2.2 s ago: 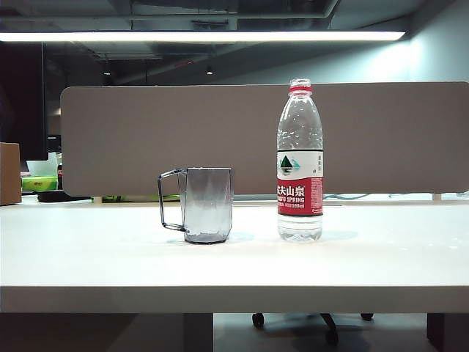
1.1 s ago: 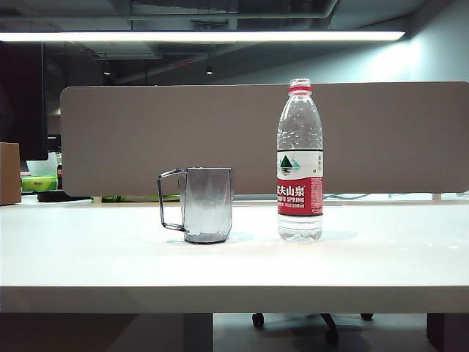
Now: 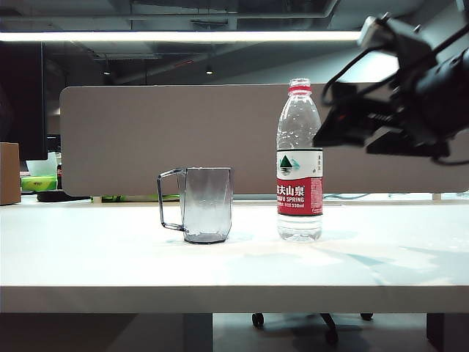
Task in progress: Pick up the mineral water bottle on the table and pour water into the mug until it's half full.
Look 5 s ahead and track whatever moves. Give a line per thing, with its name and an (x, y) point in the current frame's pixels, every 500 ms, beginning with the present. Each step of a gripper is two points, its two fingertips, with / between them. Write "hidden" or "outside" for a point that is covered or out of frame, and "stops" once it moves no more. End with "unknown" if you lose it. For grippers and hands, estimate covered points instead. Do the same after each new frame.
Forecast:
clear water bottle with red label: (300, 161) (300, 161) (299, 161) (298, 161) (300, 139) (302, 106) (296, 126) (293, 141) (295, 150) (304, 144) (297, 137)
robot's right gripper: (316, 144)/(369, 151) (295, 157)/(343, 162) (272, 173)/(317, 177) (281, 182)/(299, 183) (296, 162)/(311, 156) (303, 128)/(313, 116) (305, 149)/(307, 133) (299, 172)/(297, 155) (315, 165)/(311, 148) (319, 157)/(313, 140) (315, 150)/(309, 133)

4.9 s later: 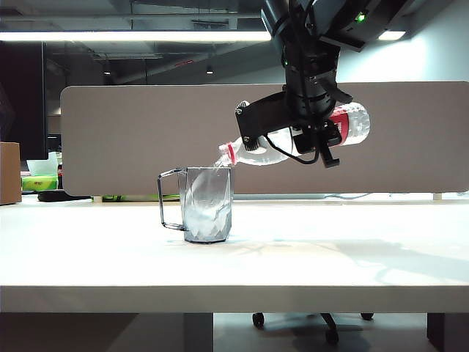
clear water bottle with red label: (295, 137) (300, 134) (292, 138) (281, 164) (290, 156) (290, 159) stops
robot's right gripper: (314, 151)/(308, 133) (316, 146)/(309, 129) (308, 150)/(306, 131) (268, 182)/(287, 175) (275, 173)/(294, 176) (264, 185)/(311, 191) (291, 183)/(343, 187) (419, 113)/(419, 113) outside outside outside

